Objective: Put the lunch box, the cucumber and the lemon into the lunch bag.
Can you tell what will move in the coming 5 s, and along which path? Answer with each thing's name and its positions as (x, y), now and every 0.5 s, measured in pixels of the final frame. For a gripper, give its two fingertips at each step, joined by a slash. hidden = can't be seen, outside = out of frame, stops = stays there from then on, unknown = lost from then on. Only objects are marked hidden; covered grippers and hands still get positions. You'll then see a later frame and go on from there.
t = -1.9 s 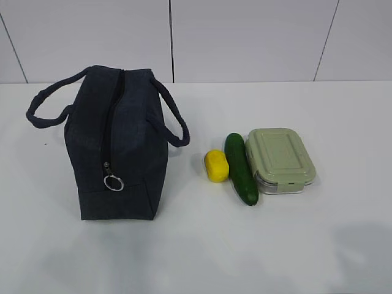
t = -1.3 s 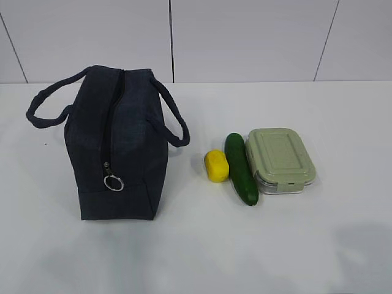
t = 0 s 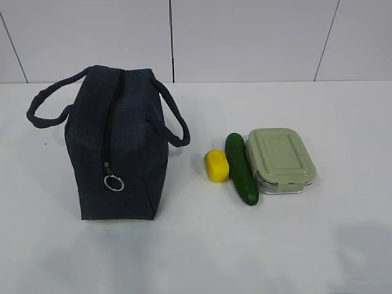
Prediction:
robot's right gripper: outside outside outside outside outside outside outside outside (373, 245)/(388, 243) (347, 235)/(363, 235) (311, 214)/(325, 218)

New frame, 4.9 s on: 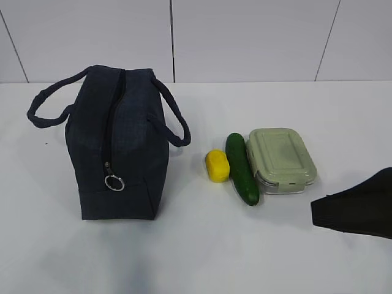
robot's right gripper: (314, 217)/(328, 221) (303, 199)/(315, 204) (311, 201)/(322, 208) (323, 173)/(333, 185) (309, 140)/(322, 158) (310, 130)/(322, 144) (313, 141)/(326, 153) (307, 151)/(320, 164) (302, 149)/(315, 161) (298, 155)/(310, 168) (296, 152)/(307, 165)

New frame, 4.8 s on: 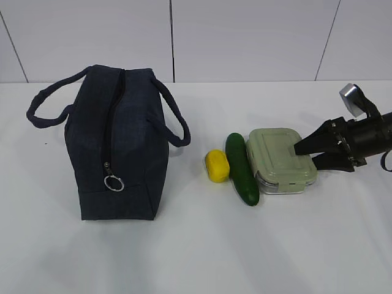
lunch box with green lid: (281, 160) (281, 160) (281, 160) (281, 160) (281, 160) (279, 160) (278, 160) (276, 161) (272, 161) stops
green cucumber: (241, 169) (241, 169) (241, 169) (241, 169) (241, 169) (240, 169) (239, 170) (236, 170) (232, 170) stops
yellow lemon: (217, 166) (217, 166) (217, 166) (217, 166) (217, 166) (215, 166) (214, 167) (211, 167) (208, 168) stops
robot's right gripper: (296, 151)/(308, 164) (296, 152)/(307, 165) (297, 144)/(308, 156) (294, 152)/(306, 164) (284, 154)/(296, 166) (284, 154)/(295, 166) (281, 156)/(292, 169) (282, 154)/(292, 166) stops

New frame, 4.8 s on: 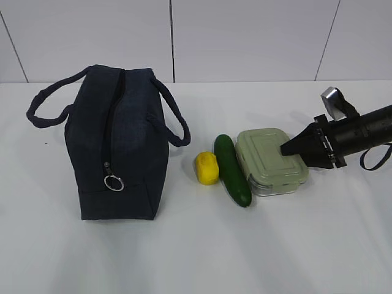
dark blue lunch bag: (115, 142) (115, 142) (115, 142) (114, 141) (96, 131) (91, 126) (86, 125) (86, 125) (86, 125) (87, 126) (90, 128)
lunch box with green lid: (272, 161) (272, 161) (272, 161) (272, 161) (272, 161) (272, 161) (272, 159) (274, 150) (275, 131) (271, 102) (229, 83)
green cucumber: (232, 170) (232, 170) (232, 170) (232, 170) (232, 170) (232, 170) (233, 170) (238, 171) stops
robot's left gripper: outside outside (39, 111)/(65, 112) (62, 124)/(78, 125) (51, 111)/(53, 111) (53, 87)/(54, 87) (50, 93)/(51, 93) (49, 93)/(51, 94) (49, 93)/(51, 94) (49, 94)/(50, 94) (51, 96)/(53, 96)
robot's right gripper: (283, 154)/(290, 164) (283, 155)/(290, 164) (283, 155)/(290, 164) (283, 155)/(290, 164) (283, 155)/(290, 164) (283, 155)/(290, 164) (282, 152)/(289, 162) (284, 142)/(292, 152) (285, 126)/(292, 136) (284, 93)/(291, 104) (240, 78)/(246, 91)

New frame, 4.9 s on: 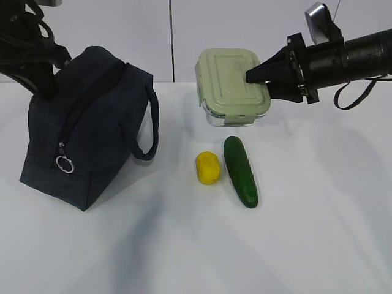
dark blue lunch bag: (88, 127) (103, 131) (113, 132) (114, 132) (99, 128) (90, 127) (115, 138) (119, 139) (118, 143) stops
lunch box with green lid: (233, 86) (207, 66) (191, 58) (176, 75) (166, 108) (157, 135) (150, 130) (142, 129) (135, 134) (134, 135) (126, 139)
robot's left gripper: (50, 96)/(52, 96) (69, 99)/(71, 99) (77, 99)/(78, 99) (88, 97)/(89, 97) (95, 91)/(96, 91) (99, 93)/(100, 93) (126, 111)/(127, 111) (134, 112)/(135, 112) (143, 125)/(144, 125) stops
robot's right gripper: (246, 79)/(253, 91) (218, 67)/(224, 81) (206, 47)/(213, 62) (192, 58)/(200, 72) (192, 101)/(200, 112) (167, 124)/(175, 135) (160, 112)/(169, 123) (147, 113)/(157, 122) (141, 134)/(151, 143) (140, 134)/(150, 143) (144, 137)/(155, 147)

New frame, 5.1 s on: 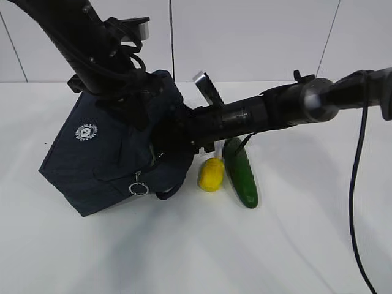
dark blue lunch bag: (117, 144) (117, 144) (117, 144) (117, 144) (117, 144) (120, 143) (123, 142) stops
green cucumber: (240, 171) (240, 171) (240, 171) (240, 171) (237, 172) (221, 157) (205, 141) (188, 128) (167, 121) hidden hidden
robot's left gripper: (143, 126)/(145, 126) (143, 125)/(144, 125) (142, 125)/(143, 125) (142, 126)/(143, 126) (142, 126)/(143, 126) (141, 127)/(142, 127) (145, 121)/(146, 121) (151, 112)/(152, 112) (149, 115)/(150, 115) (146, 116)/(148, 116) (146, 116)/(147, 117)
robot's right gripper: (148, 135)/(159, 145) (209, 102)/(218, 113) (238, 131)/(252, 138) (233, 147)/(250, 149) (222, 160)/(239, 162) (220, 157)/(234, 159) (202, 121)/(215, 126) (175, 118)/(184, 129) (153, 109)/(158, 121) (142, 105)/(149, 119) (144, 107)/(154, 127)

